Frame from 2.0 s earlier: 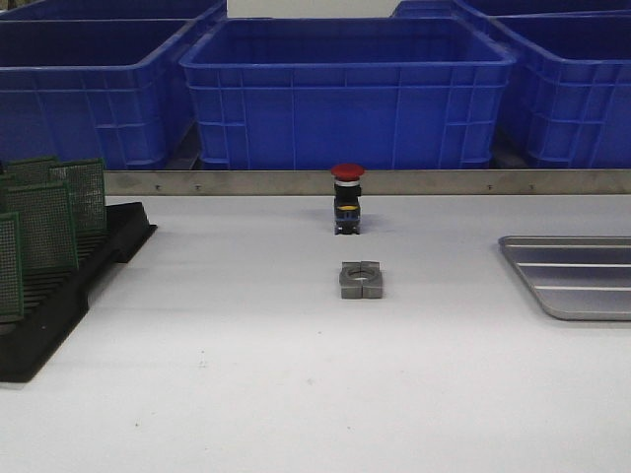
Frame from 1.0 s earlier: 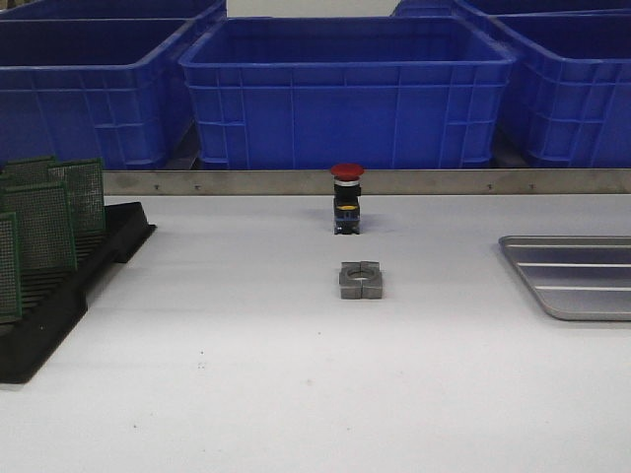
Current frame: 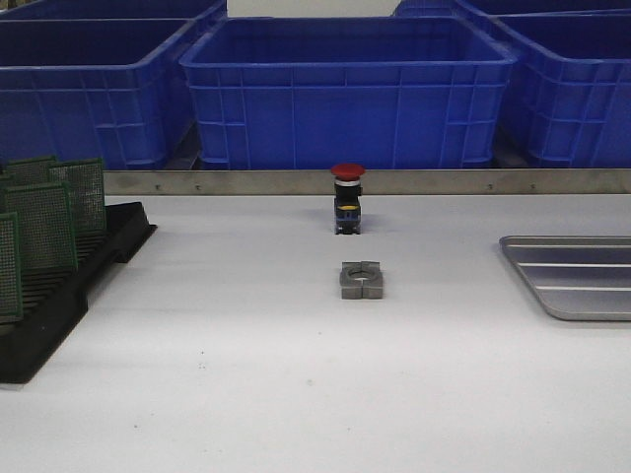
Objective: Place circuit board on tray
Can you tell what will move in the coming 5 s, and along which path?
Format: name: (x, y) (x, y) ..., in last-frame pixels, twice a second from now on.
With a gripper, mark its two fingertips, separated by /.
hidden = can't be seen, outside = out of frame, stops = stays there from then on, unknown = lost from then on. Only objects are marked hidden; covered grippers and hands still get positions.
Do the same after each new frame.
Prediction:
green circuit board: (8, 267) (8, 267) (8, 267) (8, 267) (8, 267) (12, 251) (60, 171) (178, 124) (278, 81) stops
robot's left gripper: outside outside outside (11, 216)/outside (3, 231)/outside outside (62, 134)/(62, 135) (229, 59)/(229, 60) (271, 27)/(271, 27) stops

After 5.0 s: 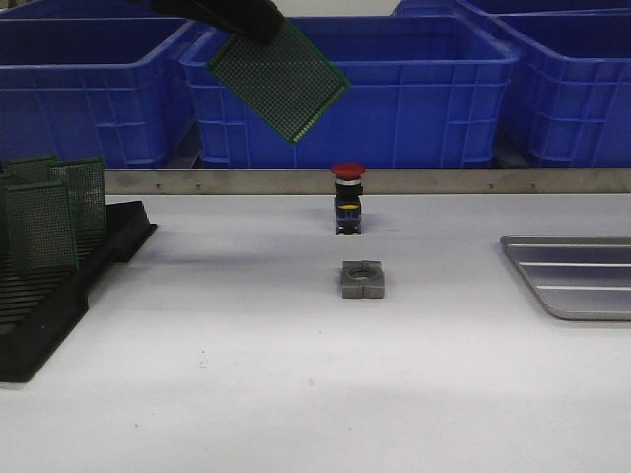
green circuit board: (278, 81) (278, 81) (278, 81) (278, 81) (271, 81) (275, 82) (356, 128) (483, 204) (568, 266) (569, 280) (569, 282)
robot's left gripper: (271, 27)/(271, 27) (271, 27)/(271, 27) (271, 27)/(271, 27) (271, 27)/(271, 27) (271, 27)/(271, 27) (271, 27)/(271, 25) outside outside outside outside (193, 43)/(184, 56)
robot's right gripper: outside outside (475, 16)/(505, 19) (323, 53)/(342, 43) (308, 80)/(309, 79) (306, 79)/(307, 79) (394, 132)/(395, 132) (579, 191)/(580, 191) (574, 249)/(607, 266) (617, 192)/outside outside

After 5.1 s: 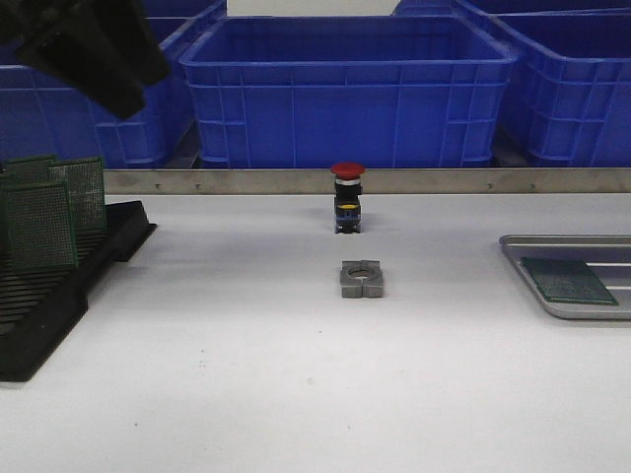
green circuit board: (40, 228) (40, 228) (40, 228) (39, 228) (60, 199) (138, 146) (247, 123) (355, 100) (397, 90) (401, 85) (455, 124)
robot's left gripper: (160, 74)/(143, 94) (50, 113)/(18, 140) (63, 142)/(35, 170) (79, 196)/(56, 221) (56, 212)/(55, 213) (178, 100)/(178, 100) (319, 65)/(319, 65) (409, 61)/(409, 62) (417, 54)/(417, 54) (418, 45)/(422, 53) outside
robot's right gripper: outside outside outside outside outside (586, 70)/(629, 57) (461, 77)/(488, 51) (430, 124)/(458, 101) (430, 123)/(433, 122) (429, 118)/(430, 118) (497, 185)/(498, 185)

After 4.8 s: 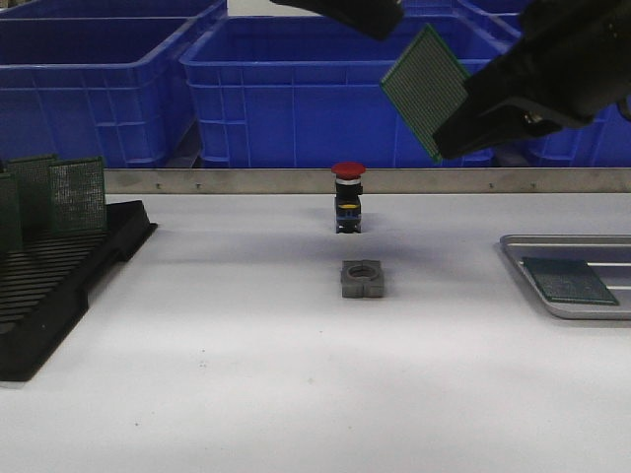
green circuit board: (432, 93) (490, 172) (548, 251) (561, 267) stops
robot's left gripper: (385, 5)/(389, 14) outside outside outside outside outside outside outside outside outside outside
robot's right gripper: (458, 136)/(459, 136) (565, 256)/(566, 256) (566, 263)/(617, 272) (609, 149)/(618, 148) outside outside outside outside outside outside outside

